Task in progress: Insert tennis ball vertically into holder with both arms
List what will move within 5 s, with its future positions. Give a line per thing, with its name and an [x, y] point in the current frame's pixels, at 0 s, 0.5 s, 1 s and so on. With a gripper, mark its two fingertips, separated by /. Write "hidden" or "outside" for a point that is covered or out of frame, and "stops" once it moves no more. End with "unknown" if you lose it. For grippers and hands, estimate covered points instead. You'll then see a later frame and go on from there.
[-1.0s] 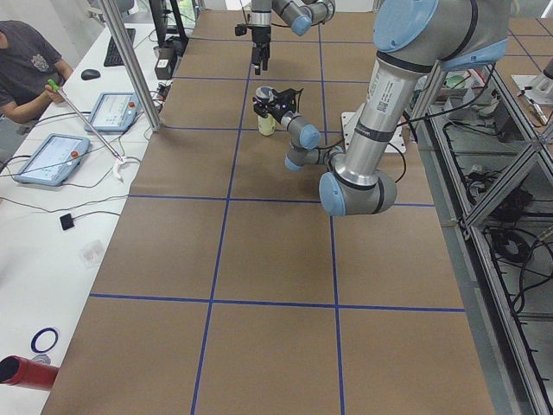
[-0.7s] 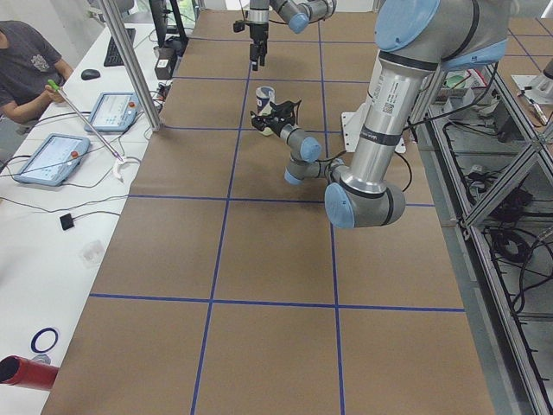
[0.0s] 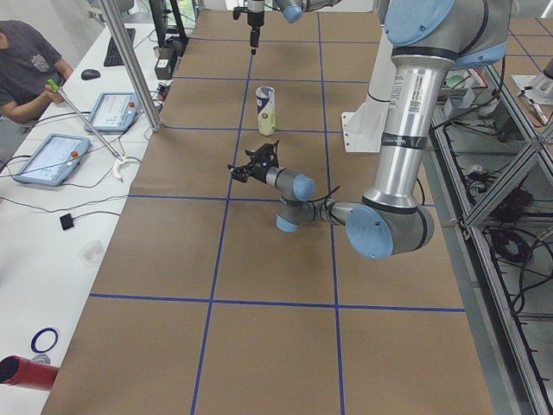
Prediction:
robot's left gripper: [229, 164]/[245, 151] [206, 196]/[220, 181] [189, 236]/[201, 216] [195, 280]/[202, 254] [200, 305]/[207, 276] [224, 290]/[226, 260] [237, 290]/[238, 259] [238, 292]/[239, 261] [238, 305]/[240, 274] [237, 305]/[239, 274] [232, 298]/[235, 268]
robot's right gripper: [254, 55]/[257, 48] [252, 47]/[253, 39] [248, 40]/[248, 32] [250, 30]/[250, 21] [253, 23]/[253, 15] [256, 23]/[256, 15] [257, 22]/[257, 15] [258, 20]/[258, 12] stops

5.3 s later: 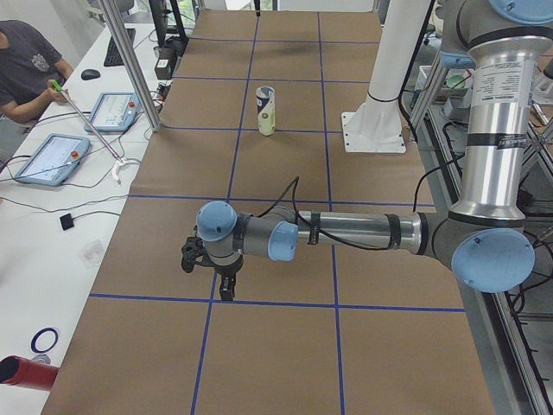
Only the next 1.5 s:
robot's left gripper: [231, 295]/[236, 265] [232, 293]/[238, 264] [243, 295]/[248, 265] [248, 300]/[254, 270]

